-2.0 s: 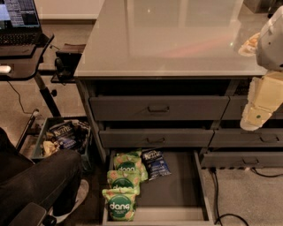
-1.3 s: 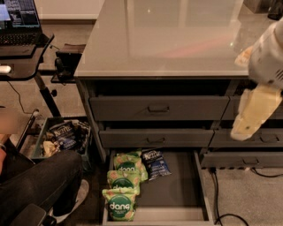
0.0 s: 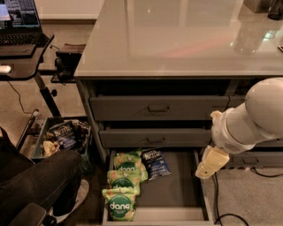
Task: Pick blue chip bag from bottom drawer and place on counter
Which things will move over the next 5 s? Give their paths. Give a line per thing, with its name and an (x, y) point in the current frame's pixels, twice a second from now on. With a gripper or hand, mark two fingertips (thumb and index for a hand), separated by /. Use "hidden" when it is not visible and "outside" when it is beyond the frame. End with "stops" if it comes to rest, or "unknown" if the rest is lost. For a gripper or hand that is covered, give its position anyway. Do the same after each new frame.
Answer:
black handheld controller: hidden hidden (10, 113) (19, 119) hidden hidden (2, 119) (5, 122) hidden hidden hidden
robot gripper: (200, 176)/(212, 115) (195, 178)/(207, 119) (182, 183)/(197, 131) (172, 182)/(187, 137) (168, 184)/(184, 142) (165, 187)/(182, 147) (163, 189)/(181, 153) (162, 190)/(182, 156) (159, 190)/(179, 158) (157, 190)/(176, 160) (155, 188)/(174, 160)
human hand: outside (2, 108)/(9, 106) (9, 114)/(27, 109) (14, 120)/(32, 113) outside outside (1, 123)/(15, 114) (1, 125)/(18, 116) outside outside outside

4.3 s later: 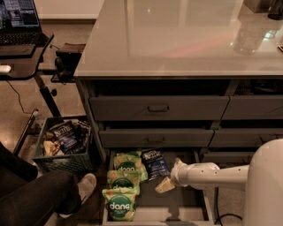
robot gripper: (157, 190)/(177, 159) (156, 189)/(175, 160) (154, 187)/(172, 160) (154, 186)/(171, 160) (156, 183)/(172, 158) (158, 181)/(173, 156) (157, 178)/(172, 153) (155, 176)/(171, 152) (153, 175)/(169, 153) (153, 173)/(167, 154) (153, 171)/(165, 156)

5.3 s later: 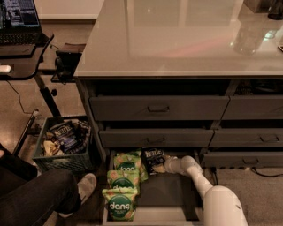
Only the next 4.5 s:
blue chip bag: (155, 161) (155, 160) (155, 161) (157, 163) (160, 169) (161, 177) (160, 182) (158, 184) (157, 184) (156, 185)
black handheld controller: hidden (6, 146) hidden hidden hidden (7, 139) hidden hidden hidden hidden
robot gripper: (153, 168)/(164, 157) (154, 168)/(163, 157) (155, 169)/(163, 159) (157, 172)/(165, 162) (163, 177)/(167, 170) (166, 184)/(168, 179) (164, 189)/(166, 184) (163, 191)/(164, 186) stops
human hand: outside (1, 150)/(21, 148) outside outside outside (1, 146)/(21, 141) outside outside outside (0, 84)/(3, 82)

